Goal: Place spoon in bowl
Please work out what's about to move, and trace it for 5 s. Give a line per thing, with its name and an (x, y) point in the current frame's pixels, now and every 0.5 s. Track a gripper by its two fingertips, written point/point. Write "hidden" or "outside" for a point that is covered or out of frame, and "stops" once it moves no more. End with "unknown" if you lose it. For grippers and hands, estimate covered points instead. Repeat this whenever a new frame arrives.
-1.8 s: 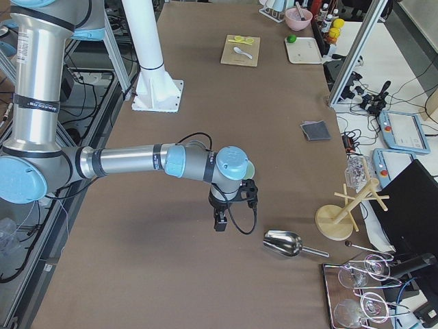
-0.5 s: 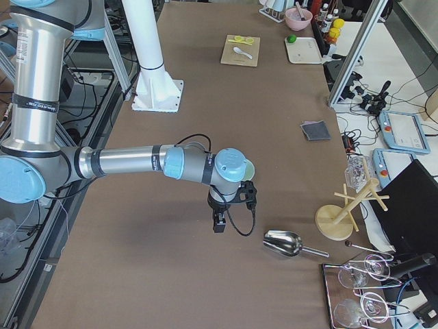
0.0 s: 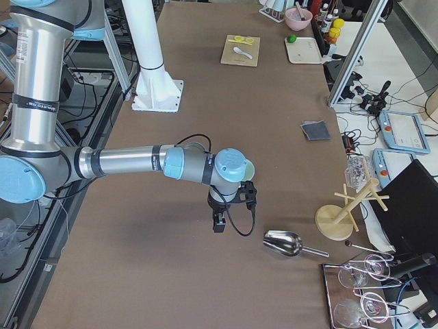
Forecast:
robot's right gripper: (214, 204)/(216, 228) (215, 203)/(217, 227) (215, 203)/(217, 227) (219, 198)/(221, 222) (228, 183)/(230, 206) (237, 172)/(238, 192) (236, 177)/(237, 197) (238, 178)/(240, 197) (240, 174)/(241, 193) (234, 176)/(235, 194) (234, 175)/(235, 192)

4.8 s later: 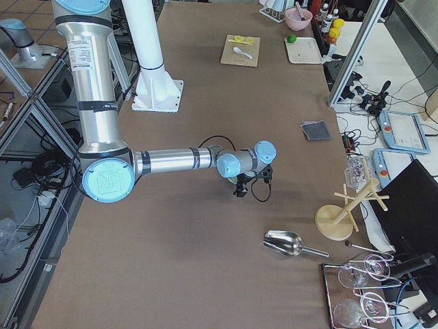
pale green bowl: (239, 170) (240, 160) (242, 150) (243, 140) (243, 122) (244, 103) hidden hidden hidden hidden hidden
robot's left gripper: outside outside outside outside outside (247, 1)/(245, 5) (249, 9)/(248, 13) (249, 14)/(249, 18) (250, 15)/(249, 19) (251, 19)/(250, 23) (252, 28)/(249, 33)
robot's right gripper: (234, 175)/(235, 193) (234, 176)/(234, 187) (234, 171)/(233, 172) (239, 153)/(239, 154) (243, 128)/(243, 129) (242, 113)/(242, 113) (238, 103)/(238, 104) (239, 97)/(238, 98) (238, 99)/(238, 100) (240, 96)/(237, 104) (247, 93)/(243, 106)

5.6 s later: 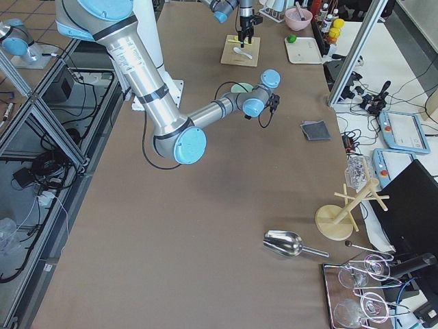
robot's left gripper: (251, 41)/(244, 45) (253, 43)/(244, 47) (252, 44)/(244, 48) (251, 46)/(243, 50) (249, 48)/(241, 52) (248, 50)/(241, 53) (246, 52)/(241, 54) (244, 52)/(242, 53) (241, 49)/(240, 49) (242, 48)/(241, 48) (244, 52)/(244, 52)
robot's right gripper: (251, 103)/(247, 117) (253, 111)/(249, 125) (254, 117)/(250, 132) (253, 119)/(249, 134) (252, 119)/(249, 134) (252, 119)/(248, 134) (252, 119)/(248, 134) (252, 119)/(248, 134) stops

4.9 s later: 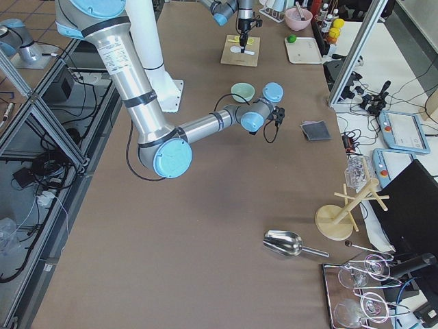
white spoon: (241, 51) (235, 61) (243, 67) (253, 72) (249, 78) (246, 84) (247, 87) (248, 90) stops
robot's left gripper: (244, 51)/(244, 51) (237, 62)/(237, 62) (242, 71)/(242, 71) (256, 72)/(256, 72) (253, 80)/(253, 80) (249, 83)/(250, 83) (247, 81)/(250, 81) (256, 63)/(259, 64) (267, 34)/(268, 40) (261, 14)/(261, 22) outside/(252, 4)
robot's right gripper: (255, 117)/(251, 132) (255, 121)/(251, 136) (253, 122)/(249, 138) (252, 123)/(248, 139) (252, 124)/(248, 139) (253, 124)/(248, 139) (253, 124)/(249, 139) (258, 128)/(254, 144) (259, 142)/(261, 157) (251, 168)/(258, 184) (234, 200)/(240, 220)

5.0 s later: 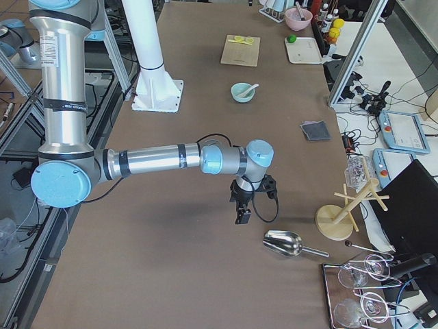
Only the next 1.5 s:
robot's left gripper: outside/(252, 2) outside outside outside
robot's right gripper: (233, 203)/(238, 223) (220, 225)/(224, 248) (221, 225)/(224, 249) (222, 220)/(224, 245)

